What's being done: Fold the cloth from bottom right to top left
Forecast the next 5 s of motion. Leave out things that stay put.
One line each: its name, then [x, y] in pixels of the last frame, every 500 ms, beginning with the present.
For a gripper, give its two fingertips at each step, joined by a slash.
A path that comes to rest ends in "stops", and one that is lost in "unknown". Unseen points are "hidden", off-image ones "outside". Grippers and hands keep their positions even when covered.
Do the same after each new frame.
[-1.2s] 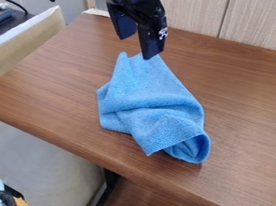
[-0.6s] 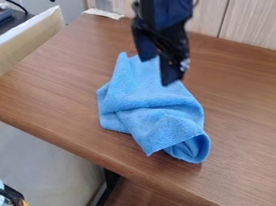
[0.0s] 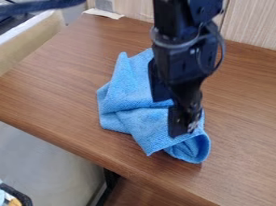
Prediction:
blue cloth: [152, 108] [152, 108] [152, 108] [154, 106] [155, 97] [152, 79] [144, 69] [136, 71] [133, 74] [134, 77] [136, 77]
black robot gripper: [162, 100]/[179, 135] [159, 126]/[173, 155] [165, 144]/[173, 154] [176, 138]/[182, 141] [181, 92]/[186, 95] [161, 36]/[166, 38] [133, 18]/[138, 21] [108, 37]/[112, 39] [100, 55]/[105, 56] [96, 59]/[105, 59] [93, 50]/[107, 52]

